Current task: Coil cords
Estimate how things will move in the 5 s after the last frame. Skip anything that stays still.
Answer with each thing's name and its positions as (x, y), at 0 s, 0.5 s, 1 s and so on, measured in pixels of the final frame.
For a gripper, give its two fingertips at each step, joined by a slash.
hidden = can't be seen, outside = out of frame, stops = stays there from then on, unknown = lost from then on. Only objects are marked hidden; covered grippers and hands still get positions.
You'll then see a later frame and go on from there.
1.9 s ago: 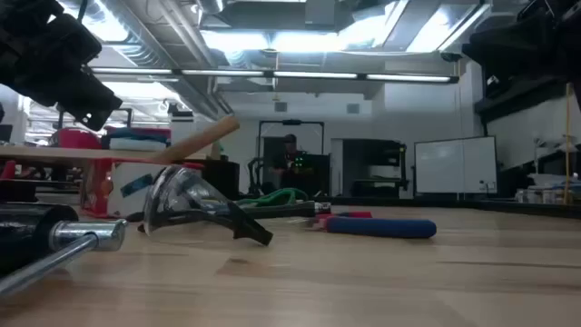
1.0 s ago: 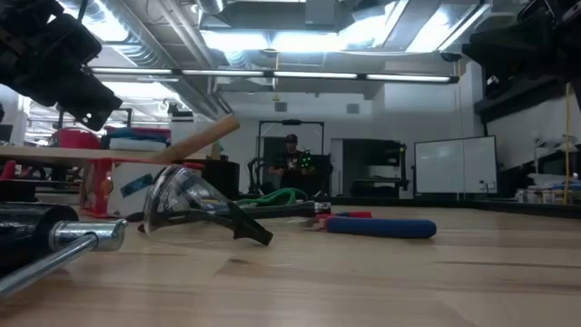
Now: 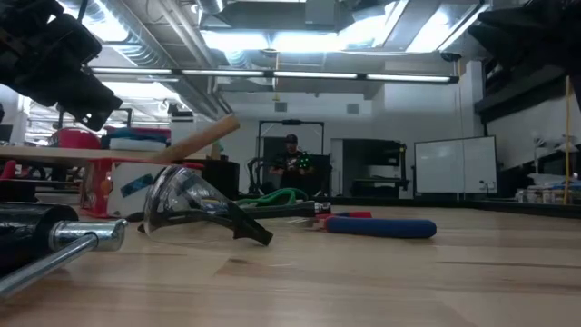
robot's left gripper: (118, 107)/(111, 101) (118, 107)/(111, 101) (118, 107)/(111, 101) (118, 107)/(111, 100) (138, 76)/(133, 69) (138, 75)/(134, 66) (137, 80)/(132, 71) stops
robot's right gripper: (479, 19)/(469, 31) (463, 24)/(452, 41) (408, 27)/(396, 58) (347, 57)/(342, 90) (326, 78)/(325, 110) (279, 88)/(286, 120) (222, 127)/(242, 151) (209, 145)/(232, 164) (179, 112)/(204, 142) (157, 85)/(184, 120) (166, 145)/(197, 170)

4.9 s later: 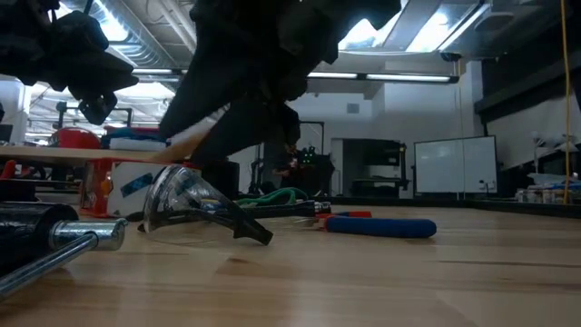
clear safety glasses: (195, 207) (195, 207) (190, 207) (183, 208) (183, 209) (183, 210) (202, 206) (224, 176) (277, 148) (330, 156) (348, 180)
Scotch tape roll in red dispenser: (136, 189) (136, 189) (136, 189) (136, 189) (136, 189) (136, 189) (136, 189) (123, 189) (113, 189) stops
robot's left gripper: (137, 84)/(132, 75) (136, 85)/(132, 76) (118, 113)/(115, 103) (118, 115)/(115, 106) stops
robot's right gripper: (167, 143)/(197, 169) (179, 164)/(209, 185) (188, 181)/(217, 197) (161, 152)/(195, 181) (166, 157)/(200, 181) (161, 182)/(198, 201) (158, 220)/(191, 232) (210, 219)/(212, 220) (279, 145)/(280, 146) (336, 165)/(337, 165) (352, 201)/(353, 201)

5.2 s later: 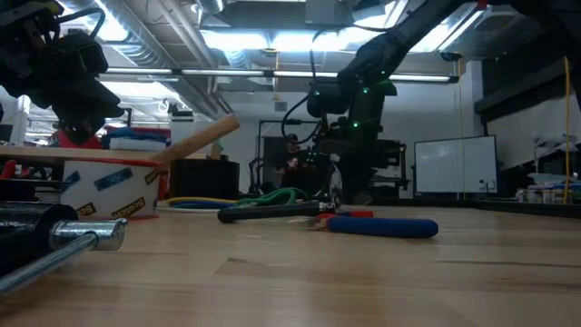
spool of red cord: (14, 180) (14, 180) (14, 180) (14, 180) (14, 180) (14, 180) (14, 180) (14, 180) (14, 180) (16, 180) (24, 174)
robot's left gripper: (120, 117)/(117, 108) (120, 117)/(117, 108) (120, 117)/(117, 108) (120, 117)/(117, 109) (88, 105)/(84, 93) (44, 122)/(43, 119) outside outside outside/(5, 157) outside outside
robot's right gripper: (350, 209)/(351, 209) (346, 211)/(356, 209) (334, 193)/(349, 196) (339, 158)/(353, 161) (358, 150)/(366, 147) (356, 145)/(360, 138) (351, 145)/(356, 138) (341, 145)/(348, 138) (316, 141)/(326, 138) stops

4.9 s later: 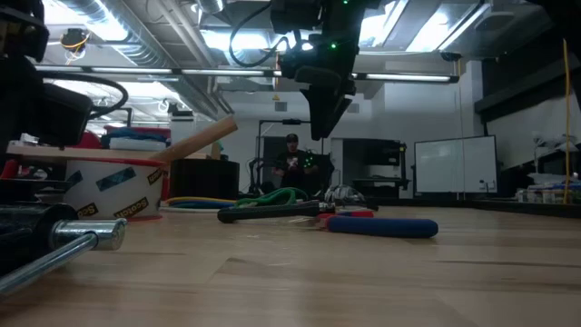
spool of red cord: (18, 179) (50, 156) (81, 134) (118, 112) (163, 94) (188, 44) hidden hidden hidden hidden hidden
robot's left gripper: outside outside (16, 129)/(16, 129) (144, 79)/(144, 79) (168, 76)/(168, 76) (168, 28)/(168, 28) outside outside outside outside outside
robot's right gripper: (316, 141)/(326, 138) (316, 141)/(326, 138) (307, 139)/(317, 137) (276, 127)/(291, 128) (234, 94)/(249, 111) (255, 109)/(262, 125) (221, 69)/(219, 90) outside/(173, 7) outside outside/(180, 28) (186, 31)/(192, 58)

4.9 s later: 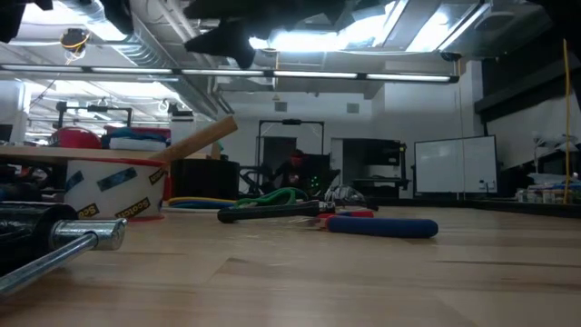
spool of red cord: hidden (174, 3) (171, 13) (167, 25) (146, 35) (106, 85) (87, 109) (102, 96) (138, 56) (138, 81) (132, 75)
robot's left gripper: outside outside (152, 9)/(152, 9) (152, 35)/(152, 35) outside outside (55, 98)/(55, 98) (99, 67)/(99, 67) outside outside outside
robot's right gripper: (186, 17)/(188, 49) (188, 46)/(198, 68) (182, 28)/(192, 53) (194, 45)/(204, 67) (195, 52)/(206, 67) (200, 53)/(211, 68) (214, 58)/(219, 77) (221, 50)/(221, 76) (195, 10)/(196, 39) outside/(188, 23) outside/(172, 14)

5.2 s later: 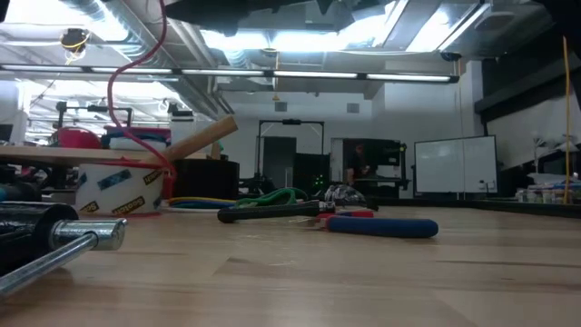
spool of red cord: (129, 73) (129, 73) (147, 74) (180, 86) (212, 98) (227, 109) (209, 91) (163, 41) (194, 61) (231, 94) (241, 109)
robot's left gripper: outside outside outside outside outside outside outside outside (153, 21)/(153, 21) outside outside
robot's right gripper: outside/(165, 14) (152, 2)/(159, 17) (170, 29)/(171, 31) (208, 14)/(208, 15) (262, 44)/(262, 45) (242, 99)/(242, 100) (232, 89)/(232, 89) (253, 64)/(254, 64) (296, 81)/(296, 82) (285, 132)/(285, 132) (249, 126)/(249, 126)

